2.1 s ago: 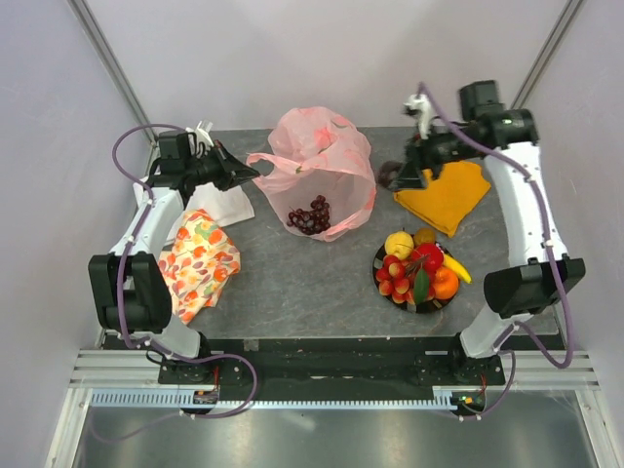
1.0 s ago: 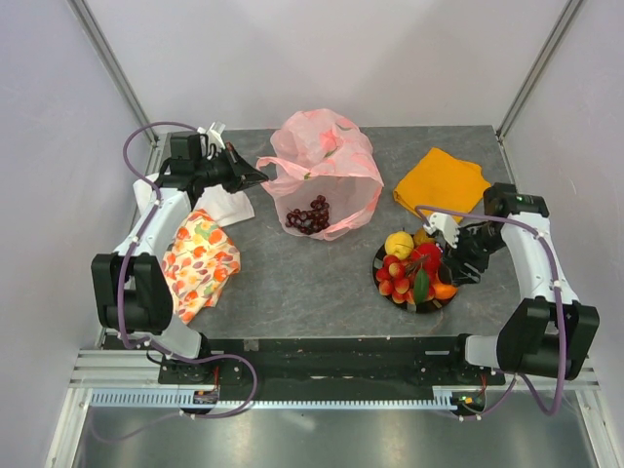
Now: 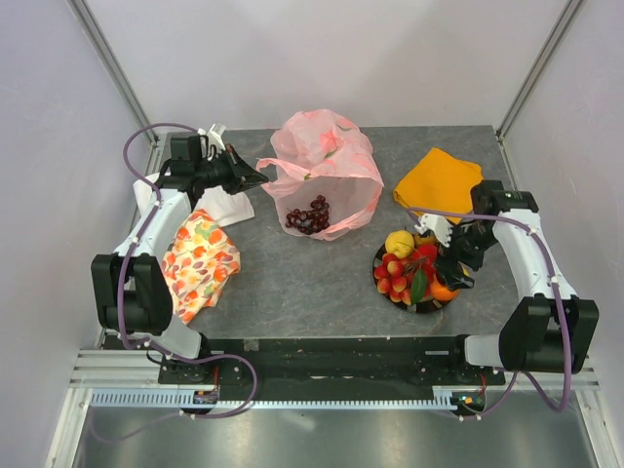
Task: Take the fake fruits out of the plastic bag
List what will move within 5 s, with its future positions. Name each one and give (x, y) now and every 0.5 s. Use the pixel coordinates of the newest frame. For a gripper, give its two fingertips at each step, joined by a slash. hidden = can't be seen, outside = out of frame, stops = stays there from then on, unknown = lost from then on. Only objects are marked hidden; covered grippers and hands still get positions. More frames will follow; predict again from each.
pink plastic bag: (324, 175) (324, 175) (324, 176) (323, 176) (322, 177) (314, 180) (309, 182) stops
dark round fruit: (448, 273) hidden hidden (481, 141) (467, 133) hidden hidden hidden (470, 131) stops
robot's left gripper: (267, 179)/(267, 179) (268, 179)/(268, 179) (267, 183)/(267, 183) (262, 187)/(262, 187) (262, 190)/(262, 190) (258, 196)/(258, 196) (257, 205)/(257, 205) (257, 210)/(257, 210) (251, 209)/(251, 209) stops
robot's right gripper: (448, 288)/(454, 260) (454, 267)/(465, 241) (472, 216)/(497, 213) (470, 172)/(501, 172) (401, 115)/(433, 106) (438, 131)/(464, 131) (436, 119)/(464, 121) (453, 122)/(481, 122) (460, 123)/(488, 120) (461, 131)/(483, 127) (459, 132)/(477, 128)

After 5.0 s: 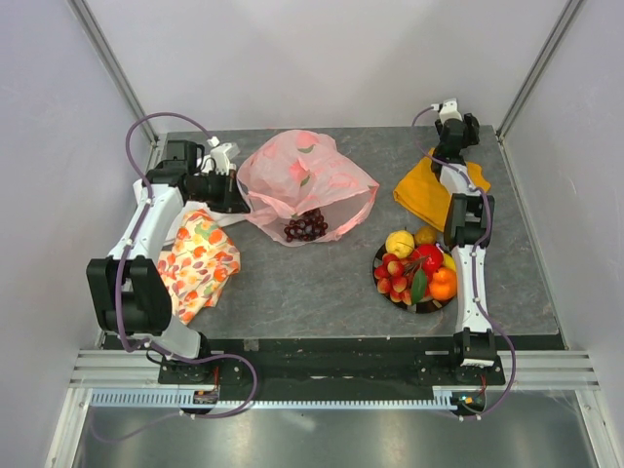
dark round fruit: (470, 127) (472, 124) (444, 129) (440, 120) (419, 206) (434, 241) (449, 276) (451, 276) (451, 273) stops
robot's left gripper: (250, 210)/(250, 210) (259, 208)/(259, 208) (259, 204)/(259, 204) (260, 191)/(260, 191) (262, 185)/(262, 185) (261, 191)/(261, 191) (261, 193)/(261, 193) (261, 196)/(261, 196) stops
robot's right gripper: (459, 132)/(477, 128) (462, 129)/(476, 126) (447, 134)/(460, 129) (431, 95)/(449, 88) (420, 221)/(431, 207) (431, 273)/(439, 256) (452, 283)/(460, 267) (452, 291)/(459, 275) (454, 278)/(460, 262) (450, 277)/(455, 262) (450, 277)/(455, 262)

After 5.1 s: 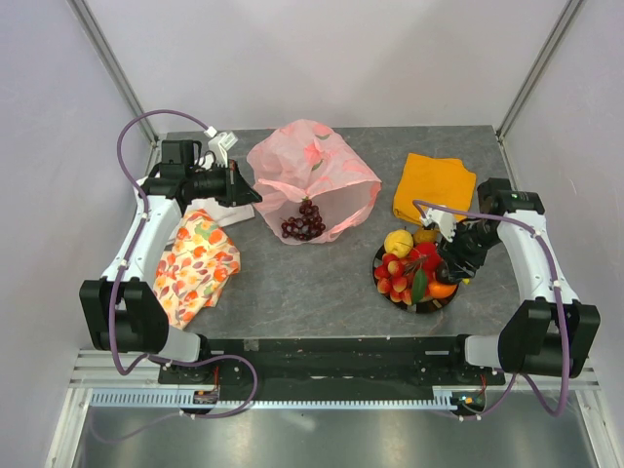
bunch of dark red grapes: (304, 222) (304, 222) (304, 222) (304, 222) (304, 222) (303, 221) (301, 217) (313, 217) (373, 223) (417, 219) (438, 224)
robot's left gripper: (262, 198)/(262, 198) (262, 200)/(262, 200) (262, 200)/(262, 200) (266, 200)/(266, 200) (262, 194)/(262, 194) (259, 204)/(259, 204) (256, 203)/(256, 203) (254, 195)/(254, 195) (251, 195)/(251, 195) (249, 194)/(249, 194) (245, 195)/(245, 195)
robot's right gripper: (449, 277)/(455, 263) (447, 278)/(452, 264) (447, 283)/(456, 257) (454, 195)/(474, 164) (322, 254)/(323, 228) (298, 240)/(302, 216) (300, 219)/(300, 219) (318, 212)/(318, 212) (406, 203)/(406, 203) (437, 204)/(437, 204) (441, 215)/(441, 215)

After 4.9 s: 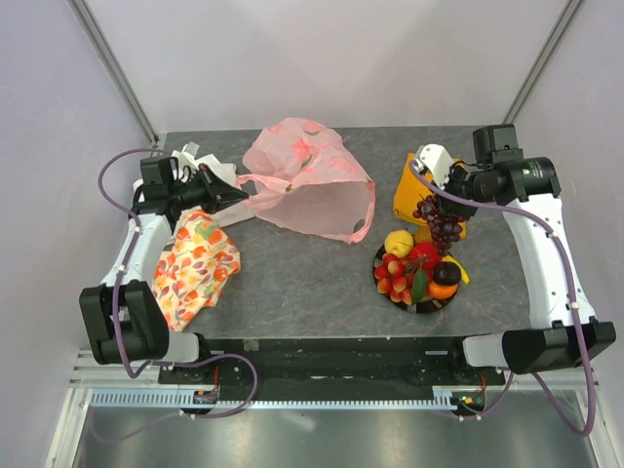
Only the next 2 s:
bunch of dark red grapes: (440, 222) (433, 229) (428, 235) (422, 241) (419, 243)
robot's right gripper: (442, 208)/(442, 208) (437, 220)/(437, 220) (429, 227)/(429, 227) (420, 241)/(422, 234) (418, 244)/(425, 223)

